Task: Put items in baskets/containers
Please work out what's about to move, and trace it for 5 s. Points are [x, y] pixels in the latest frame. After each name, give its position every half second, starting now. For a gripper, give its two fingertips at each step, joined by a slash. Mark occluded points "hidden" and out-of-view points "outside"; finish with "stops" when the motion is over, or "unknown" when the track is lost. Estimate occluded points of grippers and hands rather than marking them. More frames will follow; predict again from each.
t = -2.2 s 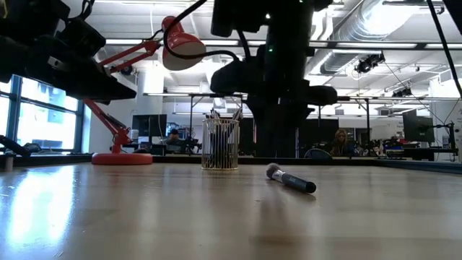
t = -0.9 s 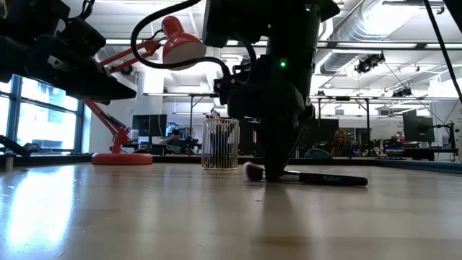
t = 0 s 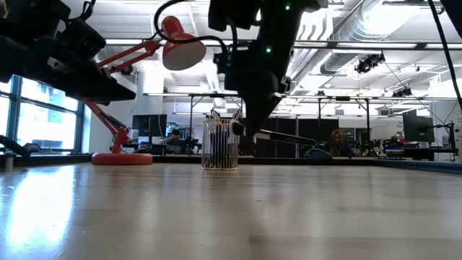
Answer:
black makeup brush: [273, 136] [296, 148] [241, 69] [217, 108] [219, 136] stops
robot's left gripper: [134, 93]/[134, 93] [129, 106]/[129, 106] [130, 105]/[130, 105] [131, 107]/[131, 107] [131, 107]/[131, 107] [131, 108]/[131, 108] [135, 96]/[135, 96] [131, 89]/[131, 89] [112, 49]/[112, 49] [116, 51]/[116, 51] [120, 67]/[120, 67]
robot's right gripper: [251, 133]/[252, 132] [273, 141]/[274, 141] [241, 53]/[242, 54] [212, 87]/[213, 88] [221, 112]/[224, 114] [229, 91]/[235, 95] [276, 101]/[276, 101] [320, 122]/[320, 123] [323, 113]/[323, 113] [322, 106]/[322, 106] [322, 107]/[322, 107]

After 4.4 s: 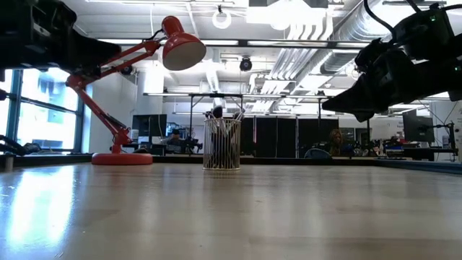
robot's left gripper: [117, 51]/[117, 51] [120, 64]/[120, 64] [116, 67]/[116, 67] stops
robot's right gripper: [322, 106]/[322, 107] [322, 107]/[322, 107] [323, 109]/[323, 109] [328, 109]/[328, 109] [347, 92]/[347, 92] [368, 99]/[368, 99] [376, 99]/[376, 99] [373, 99]/[373, 99] stops

